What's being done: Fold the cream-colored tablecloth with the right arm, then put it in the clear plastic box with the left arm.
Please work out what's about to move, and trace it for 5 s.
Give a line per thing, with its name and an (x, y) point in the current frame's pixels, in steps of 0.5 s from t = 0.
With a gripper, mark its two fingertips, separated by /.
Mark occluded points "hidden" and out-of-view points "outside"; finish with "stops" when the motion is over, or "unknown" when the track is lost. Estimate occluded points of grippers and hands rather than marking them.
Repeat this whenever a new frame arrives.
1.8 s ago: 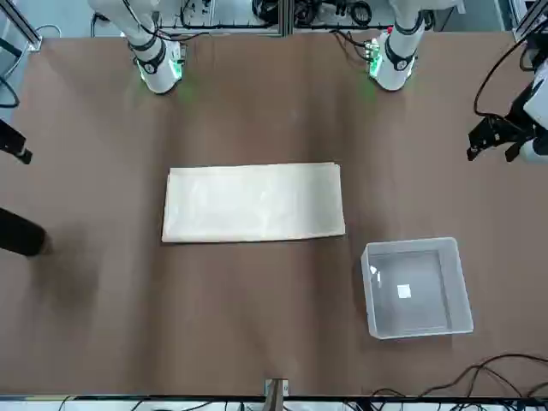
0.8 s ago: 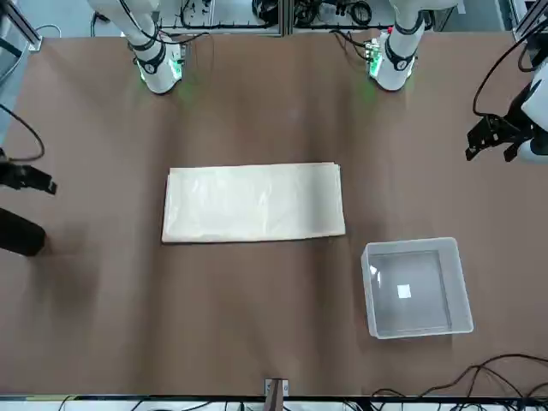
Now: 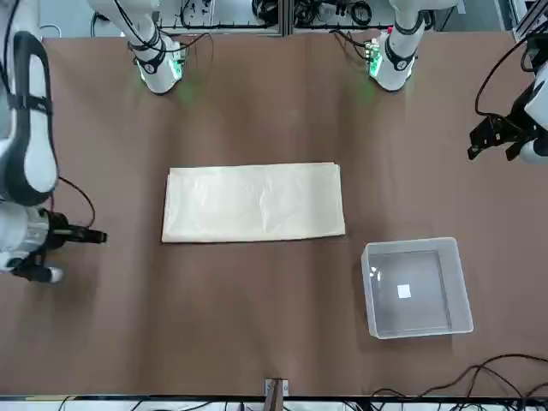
left gripper: (105, 238)/(82, 240) (136, 237)/(114, 240) (150, 226)/(133, 229) (161, 214)/(146, 219) (171, 209)/(159, 215) (178, 207)/(166, 214) (182, 207)/(171, 214) (180, 208)/(173, 213) stops

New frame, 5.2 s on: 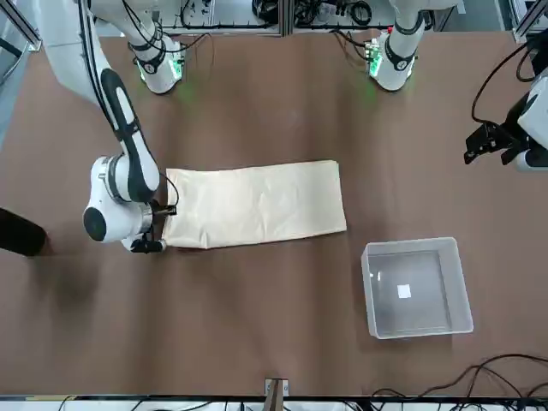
cream-colored tablecloth: (255, 205) (259, 203) (263, 202) (267, 201) (272, 200) (277, 198) (282, 197) (286, 197) (288, 199) (292, 199) (294, 199)
left gripper: (176, 210)/(173, 213) (189, 204)/(186, 208) (201, 198)/(198, 202) (214, 193)/(211, 196) (225, 184)/(221, 188) (235, 176)/(232, 180) (246, 168)/(243, 172) (259, 166)/(256, 169) (275, 174)/(271, 178) (290, 169)/(287, 173) (297, 173)/(293, 177)
right gripper: (467, 164)/(504, 164) (467, 164)/(504, 165) (467, 164)/(504, 165) (467, 164)/(503, 165) (470, 167)/(508, 167) (474, 169)/(512, 168) (477, 172)/(516, 171) (478, 180)/(516, 179) stops

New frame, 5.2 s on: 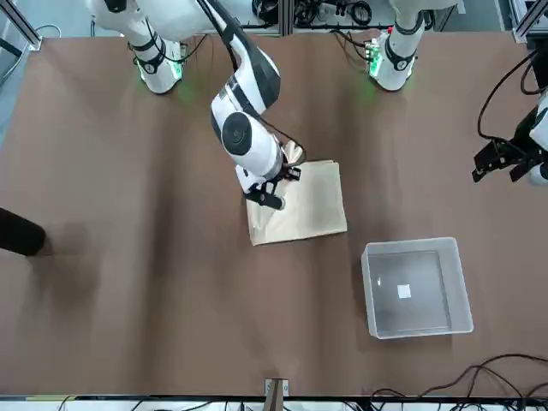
left gripper: (300, 175)/(296, 178) (307, 168)/(304, 171) (310, 172)/(307, 175) (313, 175)/(310, 178) (317, 174)/(313, 177) (320, 173)/(317, 176) (324, 171)/(320, 176) (326, 173)/(322, 178) (327, 174)/(323, 180) (329, 175)/(323, 184) (329, 178)/(322, 189)
right gripper: (475, 182)/(514, 182) (475, 182)/(513, 182) (475, 182)/(513, 182) (475, 182)/(513, 182) (475, 182)/(513, 182) (475, 182)/(513, 182) (474, 182)/(513, 182) (475, 182)/(512, 182) (475, 182)/(513, 182) (472, 179)/(510, 180) (464, 172)/(502, 175)

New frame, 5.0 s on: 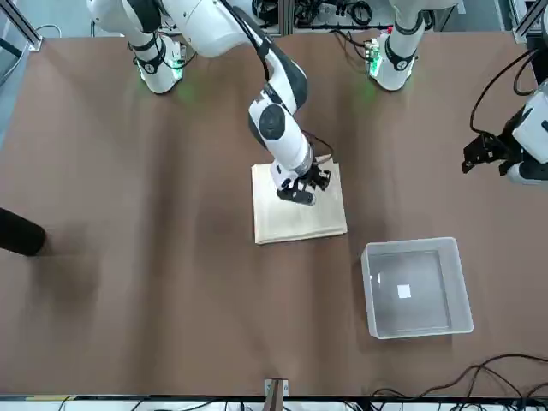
cream-colored tablecloth: (299, 200) (299, 200) (299, 200) (299, 200) (299, 200) (299, 200) (299, 200) (299, 199) (298, 198) (317, 186) (340, 175)
left gripper: (329, 178)/(322, 189) (313, 198)/(304, 208) (279, 220)/(267, 228) (241, 239)/(224, 245) (194, 252)/(171, 257) (149, 262)/(122, 265) (117, 265)/(88, 268) (86, 252)/(56, 255) (55, 236)/(25, 239) (43, 218)/(8, 220) (36, 191)/(1, 192)
right gripper: (464, 172)/(502, 175) (452, 172)/(487, 176) (406, 183)/(435, 187) (369, 192)/(392, 197) (347, 199)/(365, 204) (334, 205)/(349, 210) (331, 206)/(342, 210) (332, 206)/(340, 209) (335, 205)/(339, 208) (352, 193)/(356, 196) (359, 179)/(362, 182)

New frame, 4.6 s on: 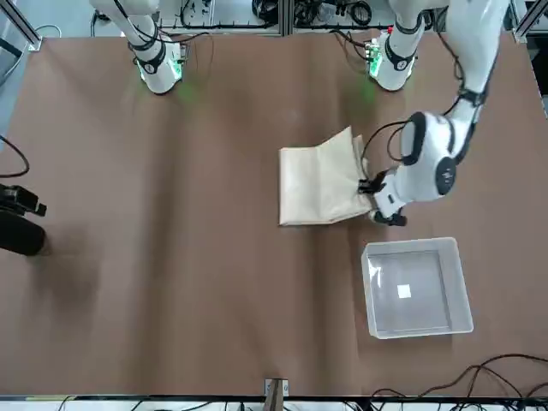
cream-colored tablecloth: (325, 182) (343, 174) (333, 170) (334, 181) (333, 187) (330, 187) (327, 186) (319, 180) stops
left gripper: (43, 214)/(7, 216) (34, 186)/(0, 186) (21, 162)/(0, 164) (19, 156)/(0, 159) (21, 155)/(1, 157) (32, 160)/(5, 161) (42, 165)/(8, 165) (48, 167)/(11, 168) (55, 172)/(17, 172) (62, 174)/(23, 176) (63, 177)/(24, 180)
right gripper: (360, 188)/(363, 191) (359, 177)/(362, 180) (335, 166)/(338, 169) (342, 176)/(346, 179) (341, 182)/(345, 184) (328, 181)/(331, 183) (314, 179)/(318, 181) (296, 170)/(301, 171) (287, 164)/(296, 164) (279, 166)/(302, 163) (320, 179)/(346, 181)

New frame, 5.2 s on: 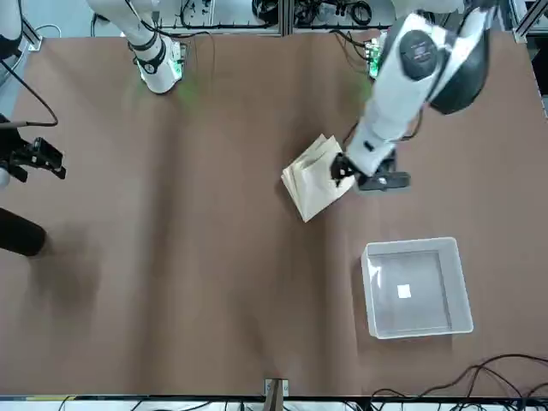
left gripper: (63, 178)/(24, 182) (56, 178)/(18, 180) (58, 180)/(21, 182) (56, 180)/(18, 182) (55, 180)/(17, 182) (55, 181)/(17, 182) (55, 181)/(17, 182) (55, 181)/(17, 182) (55, 181)/(17, 182) (55, 181)/(17, 182) (51, 175)/(12, 175)
right gripper: (337, 184)/(364, 188) (395, 182)/(430, 182) (443, 161)/(480, 164) (436, 148)/(473, 160) (392, 175)/(413, 193) (359, 192)/(366, 216) (340, 196)/(341, 221) (331, 197)/(328, 221) (326, 198)/(323, 219) (320, 194)/(318, 217) (317, 189)/(313, 211)

